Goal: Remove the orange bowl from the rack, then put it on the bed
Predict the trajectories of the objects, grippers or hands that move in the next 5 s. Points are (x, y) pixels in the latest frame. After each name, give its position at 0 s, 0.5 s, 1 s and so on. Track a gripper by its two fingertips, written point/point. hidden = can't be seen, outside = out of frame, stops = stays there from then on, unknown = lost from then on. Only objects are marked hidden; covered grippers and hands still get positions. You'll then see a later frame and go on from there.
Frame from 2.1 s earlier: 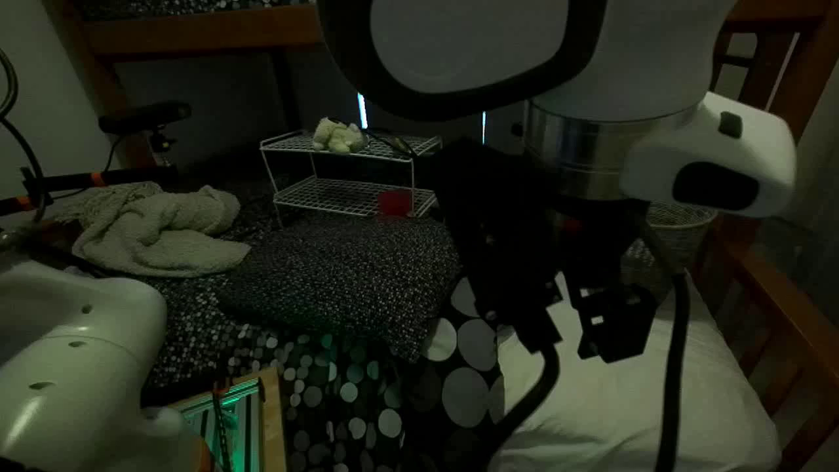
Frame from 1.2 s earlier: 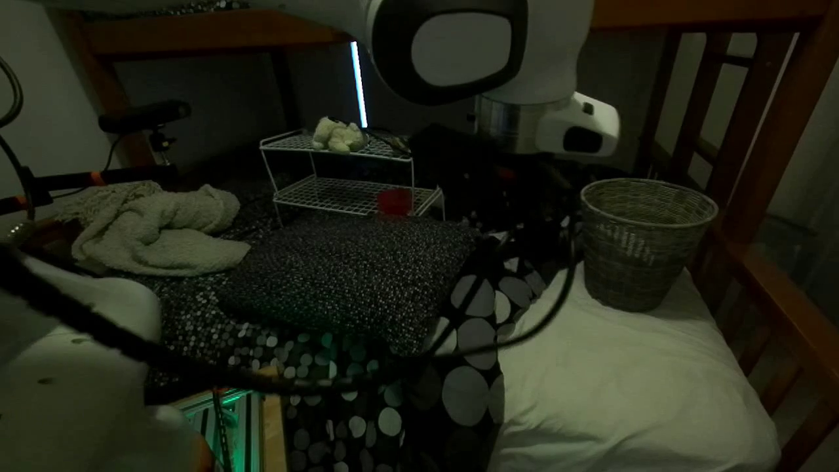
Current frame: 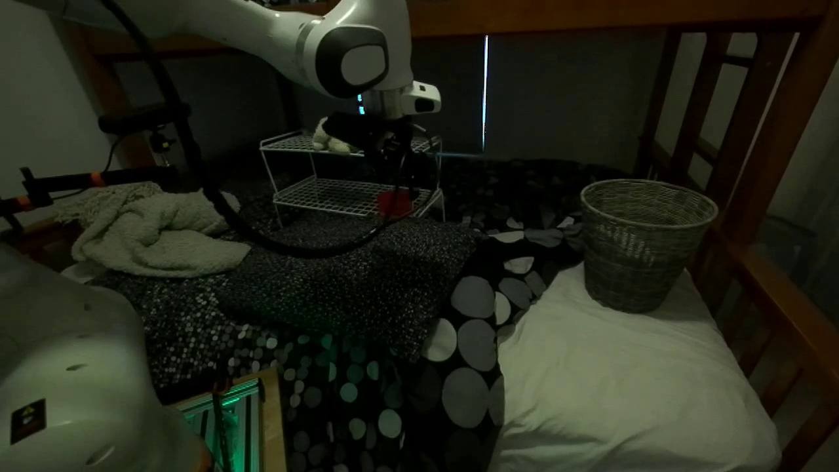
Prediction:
gripper: (416, 199)/(385, 185) (376, 196)/(349, 184) (378, 202)/(352, 193) (376, 206)/(355, 193) (378, 204)/(357, 195) (391, 200)/(371, 192) (398, 200)/(381, 194) (400, 206)/(384, 199) (400, 198)/(384, 191) (407, 205)/(393, 198) (404, 210)/(398, 206)

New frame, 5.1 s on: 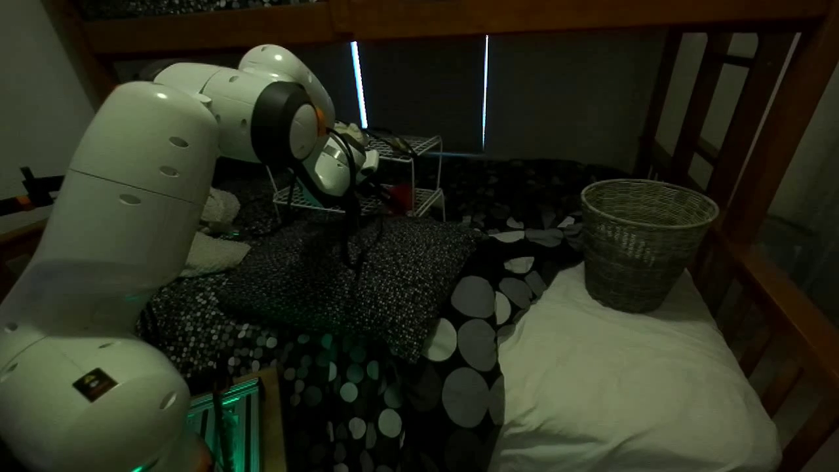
orange-red plastic bowl: (396, 199) (385, 195) (378, 204) (380, 224) (400, 236) (460, 259) (513, 280) (560, 273) (577, 279) (580, 291) (582, 304)
gripper: (404, 209)/(399, 205) (397, 197)/(397, 196) (389, 206)/(388, 206) (387, 226)/(387, 225) (396, 230)/(397, 229) (461, 274)/(462, 273) (494, 296)/(495, 294) (552, 280)/(552, 279) (589, 307)/(589, 305) (590, 315)/(590, 313) (580, 326)/(580, 324)

